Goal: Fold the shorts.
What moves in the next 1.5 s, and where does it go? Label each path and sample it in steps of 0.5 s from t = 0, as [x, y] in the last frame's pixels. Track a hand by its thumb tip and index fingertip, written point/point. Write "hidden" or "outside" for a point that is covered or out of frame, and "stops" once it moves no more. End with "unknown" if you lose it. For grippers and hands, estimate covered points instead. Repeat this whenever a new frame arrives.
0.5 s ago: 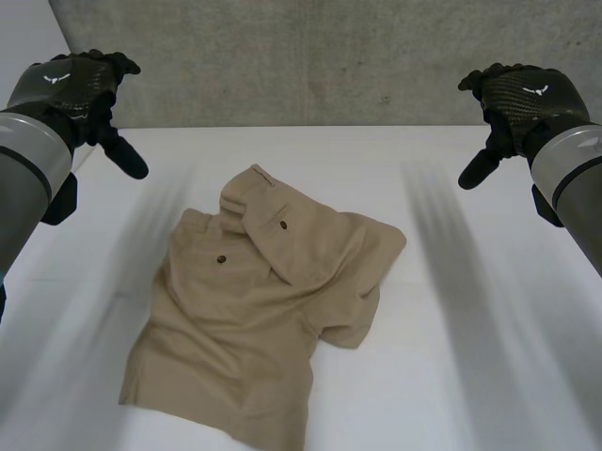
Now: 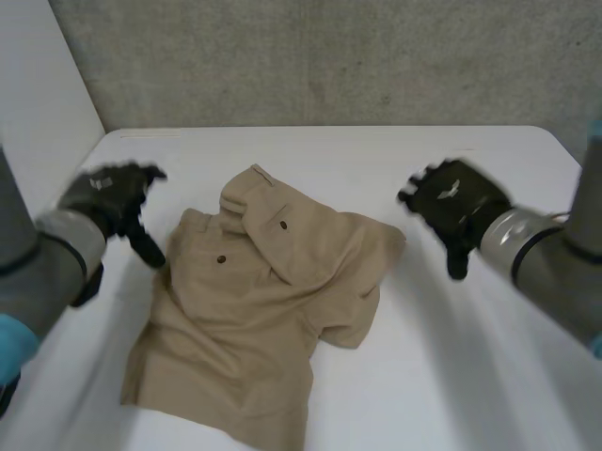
khaki shorts: [255, 306] [255, 312] [249, 329] [249, 329]
left black-gloved robot hand: [160, 263]/[165, 177] [161, 327]/[168, 247] [152, 314]/[157, 235] [153, 318]/[158, 242]
right black-gloved robot hand: [457, 276]/[400, 196] [357, 339]/[311, 287] [272, 389]/[214, 310] [341, 249]/[287, 186]

